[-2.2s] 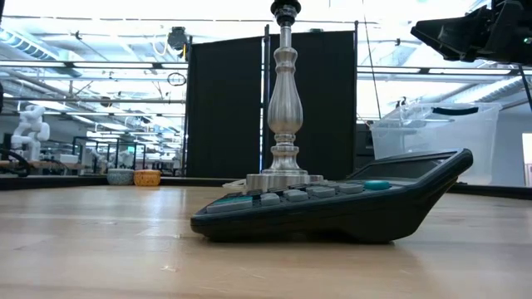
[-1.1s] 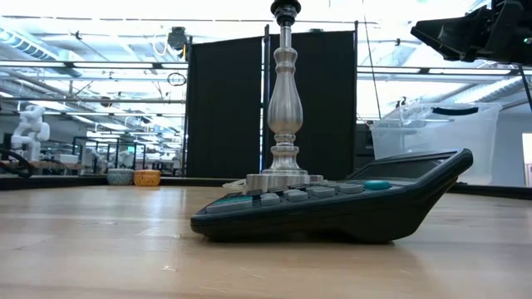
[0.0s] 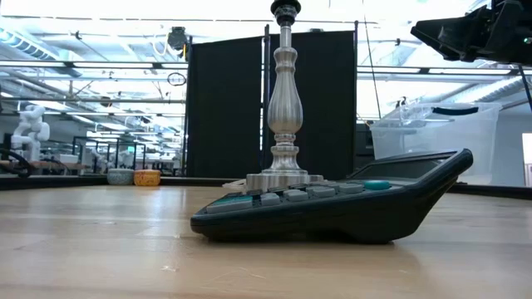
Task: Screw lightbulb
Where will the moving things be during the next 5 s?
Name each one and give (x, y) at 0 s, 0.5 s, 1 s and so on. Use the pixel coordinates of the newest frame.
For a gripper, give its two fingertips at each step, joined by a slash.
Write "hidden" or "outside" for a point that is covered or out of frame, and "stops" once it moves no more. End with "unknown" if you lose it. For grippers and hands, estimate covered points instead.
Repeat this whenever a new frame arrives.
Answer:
robot's left gripper: outside outside outside outside outside outside outside outside (239, 3)/outside (242, 2)/outside outside

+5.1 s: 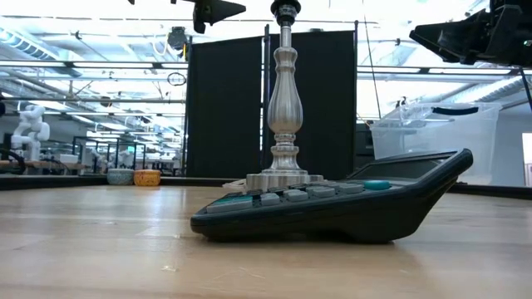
robot's right gripper: (415, 30)/(410, 33) (415, 30)/(410, 34) (415, 31)/(410, 34) (414, 31)/(410, 34) (414, 34)/(409, 36) (414, 34)/(409, 36) (414, 34)/(409, 36) (415, 32)/(408, 38) (420, 13)/(412, 29) (422, 8)/(414, 24) outside/(416, 15)

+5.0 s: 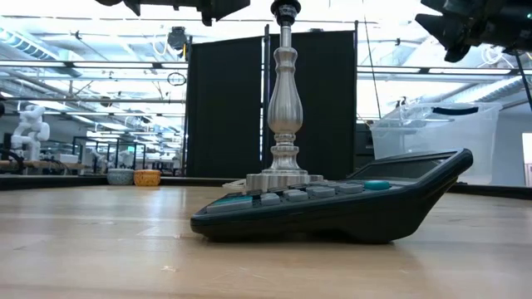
robot's right gripper: outside/(416, 15) outside outside outside/(311, 0) outside outside outside outside outside outside outside

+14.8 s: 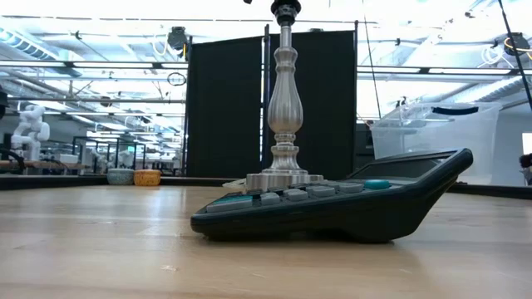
robot's right gripper: outside outside outside outside outside outside outside outside outside outside (285, 64)/(291, 70)

